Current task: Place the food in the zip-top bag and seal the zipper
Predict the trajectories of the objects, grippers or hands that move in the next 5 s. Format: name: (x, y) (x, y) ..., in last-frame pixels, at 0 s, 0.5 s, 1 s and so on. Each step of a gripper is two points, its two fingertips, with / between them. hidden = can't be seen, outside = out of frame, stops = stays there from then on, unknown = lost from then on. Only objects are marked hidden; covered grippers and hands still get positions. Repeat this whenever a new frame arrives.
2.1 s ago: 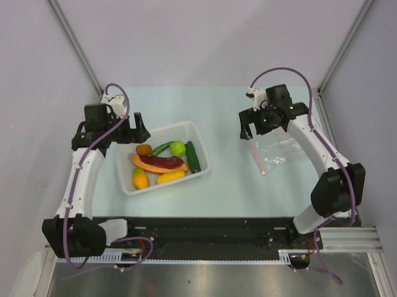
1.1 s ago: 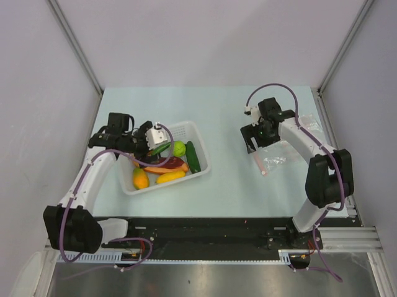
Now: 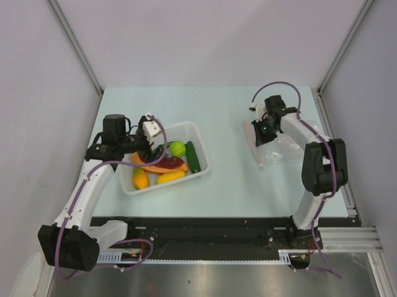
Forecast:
clear zip-top bag: (282, 142) (258, 127) (245, 127) (247, 132) (245, 132) (238, 129) (240, 127) (247, 128) (255, 142) (256, 147) (256, 147)
robot's left gripper: (159, 135)/(169, 154) (190, 116)/(203, 127) (217, 126)/(227, 128) (217, 134)/(226, 135) (227, 130)/(229, 130) (232, 121)/(232, 121) (238, 122)/(238, 122) (225, 123)/(225, 123) (227, 144)/(228, 145) (181, 132)/(191, 145) (165, 152)/(162, 171)
robot's right gripper: (257, 145)/(257, 145) (248, 122)/(248, 122) (238, 129)/(238, 129) (239, 133)/(239, 133) (236, 135)/(236, 135) (237, 118)/(255, 112) (242, 121)/(254, 115) (276, 120)/(276, 120) (260, 144)/(260, 144) (251, 142)/(251, 142) (249, 141)/(249, 141)

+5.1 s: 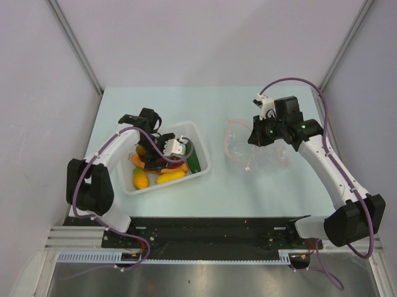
clear zip-top bag: (256, 147) (257, 146) (257, 145) (257, 145) (257, 145) (257, 145) (257, 145) (253, 144) (234, 138) (233, 145) (233, 150)
orange and dark red papaya slice: (159, 164) (159, 164) (159, 164) (158, 164) (159, 164) (159, 163) (160, 160) (166, 147) (199, 112) (225, 114) (245, 123)
round green fruit: (177, 148) (178, 148) (179, 148) (179, 148) (179, 148) (178, 148) (177, 148) (169, 156) (162, 159) stops
robot's left gripper: (164, 153)/(160, 172) (164, 154)/(158, 171) (166, 157)/(159, 174) (167, 156)/(159, 173) (167, 157)/(159, 173) (167, 158)/(163, 173) (164, 158)/(162, 168) (168, 143)/(168, 154) (195, 110)/(197, 124) (229, 112)/(229, 131) (244, 120)/(244, 136)
robot's right gripper: (249, 141)/(249, 141) (250, 141)/(250, 141) (251, 141)/(251, 141) (251, 141)/(251, 141) (251, 141)/(251, 141) (251, 141)/(251, 141) (251, 140)/(251, 140) (248, 140)/(248, 140) (239, 135)/(239, 135) (236, 135)/(236, 135) (238, 140)/(238, 140)

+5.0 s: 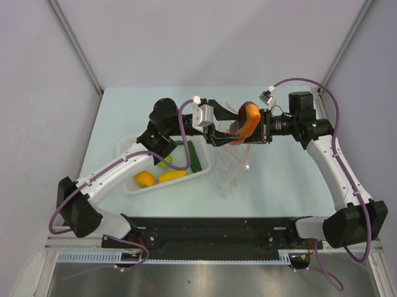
clear zip-top bag: (233, 150) (238, 153) (241, 153) (240, 155) (239, 154) stops
orange and dark red papaya slice: (246, 123) (242, 132) (232, 148) (235, 161) stops
dark green cucumber: (193, 157) (193, 157) (193, 157) (193, 157) (193, 157) (193, 157) (193, 157) (189, 147) (195, 128) (218, 110) (234, 135)
robot's left gripper: (244, 120)/(245, 136) (244, 128)/(245, 144) (238, 125)/(241, 150) (216, 127)/(218, 153) (175, 124)/(185, 139) (178, 141)/(189, 145) (186, 150)/(195, 149) (188, 151)/(192, 149) (186, 103)/(191, 105) (216, 97)/(221, 101) (226, 123)/(236, 129)
robot's right gripper: (238, 141)/(238, 141) (242, 142)/(242, 142) (242, 142)/(242, 142) (243, 143)/(243, 143) (249, 140)/(249, 140) (251, 140)/(251, 140) (251, 140)/(251, 140) (251, 140)/(251, 140) (243, 139)/(243, 139) (240, 137)/(240, 137) (242, 134)/(242, 134)

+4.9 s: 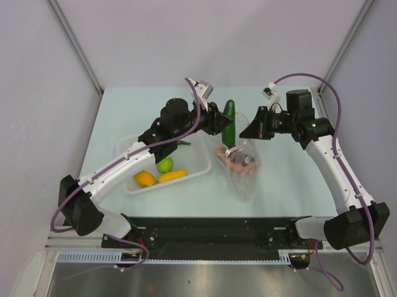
dark green cucumber: (229, 124) (246, 164) (244, 167) (246, 168) (246, 169) (246, 170) (246, 170) (248, 176) stops
round green fruit: (164, 165) (164, 165) (164, 165) (164, 165) (164, 163) (194, 102) hidden (252, 165) stops
long yellow squash: (172, 176) (172, 176) (172, 176) (172, 176) (171, 176) (171, 176) (171, 176) (171, 176) (171, 176) (171, 176) (177, 158)
robot's left gripper: (227, 117)/(233, 120) (206, 119)/(222, 128) (166, 124)/(180, 139) (161, 151)/(175, 160) (162, 163)/(171, 168) (190, 95)/(200, 106) (230, 126)/(241, 144) (191, 107)/(206, 125) (164, 150)/(171, 167) (168, 161)/(171, 176) (171, 158)/(173, 166)

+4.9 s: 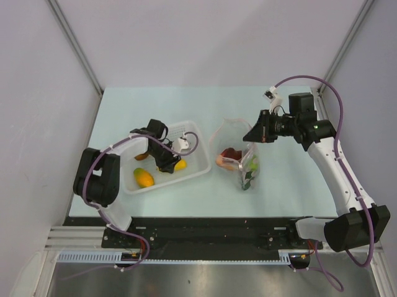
long yellow squash: (172, 166) (197, 130) (225, 130) (244, 146) (243, 146) (243, 146) (242, 146) (239, 149) (239, 151) (242, 150) (244, 149)
orange-green mango: (143, 178) (143, 178) (143, 178) (143, 178) (143, 178) (144, 178) (148, 173) (168, 140) (215, 119) (233, 133) (236, 140)
robot's left gripper: (171, 164)/(173, 172) (187, 115)/(192, 123) (228, 131)/(233, 138) (216, 120)/(229, 134) (154, 142)/(166, 156) (138, 162)/(141, 180) (145, 163)/(143, 181) (158, 150)/(159, 161) (210, 101)/(215, 115) (233, 116)/(241, 132) (180, 110)/(192, 125)

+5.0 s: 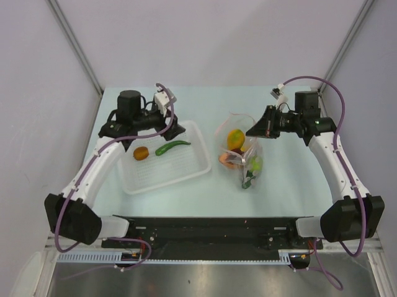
clear zip-top bag: (240, 151) (240, 151) (240, 151) (240, 151) (240, 151) (241, 151) (241, 151) (237, 151) (234, 153) (234, 154) (232, 156)
orange and dark red papaya slice: (233, 158) (233, 158) (233, 158) (233, 158) (233, 158) (233, 158) (233, 158) (230, 158) (226, 161) stops
dark green cucumber: (249, 176) (249, 176) (249, 176) (249, 176) (249, 176) (249, 176) (249, 176) (246, 177) (241, 179) (241, 180) (239, 182)
round green fruit: (255, 163) (255, 163) (255, 163) (255, 163) (255, 163) (255, 164) (255, 164) (252, 165) (247, 168) (247, 169) (245, 171)
long yellow squash: (244, 149) (244, 149) (244, 149) (244, 149) (244, 149) (244, 149) (244, 149) (241, 150) (237, 151) stops
green chili pepper: (172, 146) (172, 146) (174, 147) (181, 123) (222, 116) (248, 124) (243, 132) (236, 134) (234, 136) (232, 140) (229, 145)
robot's left gripper: (175, 115)/(186, 129) (161, 139)/(169, 149) (161, 149)/(166, 155) (167, 142)/(170, 146) (213, 118)/(216, 123) (241, 136)/(243, 140) (233, 134)/(241, 149) (191, 110)/(201, 124) (222, 125)/(230, 135) (231, 127)/(240, 133) (237, 130)/(241, 132)
robot's right gripper: (247, 134)/(247, 134) (247, 134)/(247, 134) (247, 135)/(247, 135) (248, 135)/(248, 135) (247, 134)/(247, 134) (248, 134)/(248, 134) (248, 134)/(248, 134) (247, 132)/(247, 132) (241, 136)/(241, 136) stops

